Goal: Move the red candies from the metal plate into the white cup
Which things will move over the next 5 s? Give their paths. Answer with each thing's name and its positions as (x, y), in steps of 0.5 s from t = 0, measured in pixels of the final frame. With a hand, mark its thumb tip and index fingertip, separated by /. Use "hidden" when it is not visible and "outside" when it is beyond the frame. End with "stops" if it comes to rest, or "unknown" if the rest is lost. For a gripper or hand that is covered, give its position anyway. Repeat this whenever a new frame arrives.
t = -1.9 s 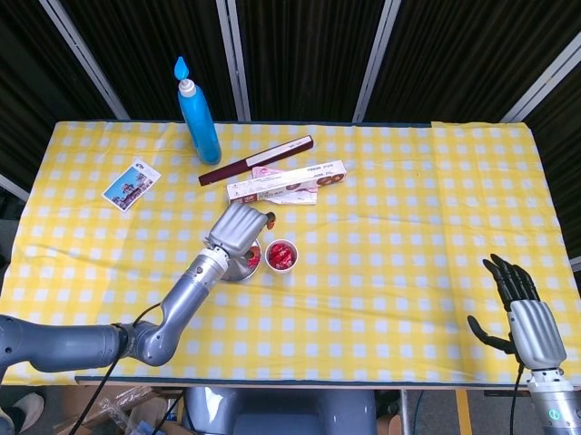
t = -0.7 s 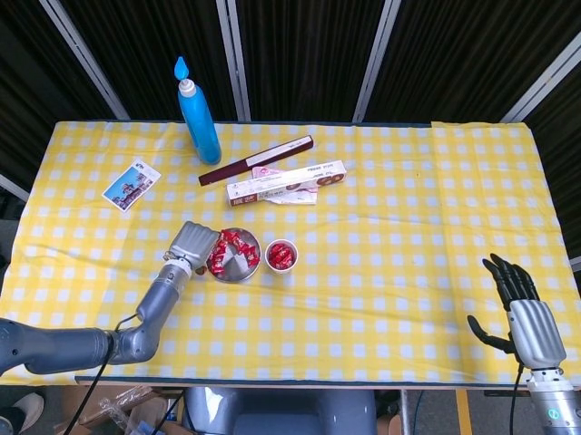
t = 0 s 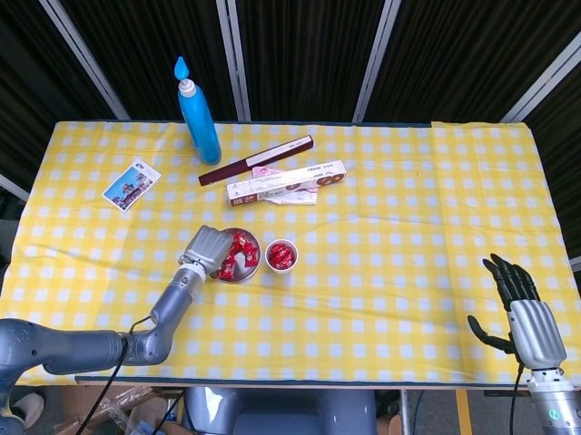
red wrapped candy: (231, 249) (231, 250) (230, 250) (231, 250) (233, 250) (234, 249) (236, 250) (236, 251) (241, 242) (268, 242) (278, 250)
red wrapped candy: (229, 260) (229, 262) (229, 261) (228, 260) (229, 261) (227, 259) (230, 261) (237, 264) (240, 267) (245, 269) hidden
left robot hand: (216, 275)/(228, 249) (217, 275)/(228, 251) (217, 274)/(227, 250) (217, 271)/(228, 248) (219, 269)/(230, 247) (222, 265)/(231, 246) (223, 266)/(233, 247) (226, 265)/(234, 248) (234, 252)/(243, 236) (263, 252)/(272, 235) (269, 261)/(285, 237)

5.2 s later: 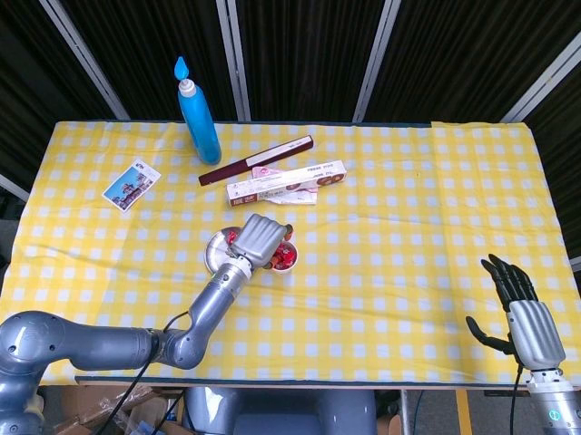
red wrapped candy: hidden (228, 274) (229, 275) (229, 275) (230, 274) (235, 274) (237, 265) (255, 249) (283, 254) (286, 253) (289, 250)
left robot hand: (270, 266)/(288, 237) (235, 257)/(252, 228) (223, 279)/(243, 255) (222, 279)/(242, 257) (224, 277)/(240, 258) (230, 277)/(242, 263) (231, 268)/(242, 255) (250, 252)/(262, 238) (276, 261)/(290, 247) (270, 267)/(293, 242) (266, 243)/(286, 213)

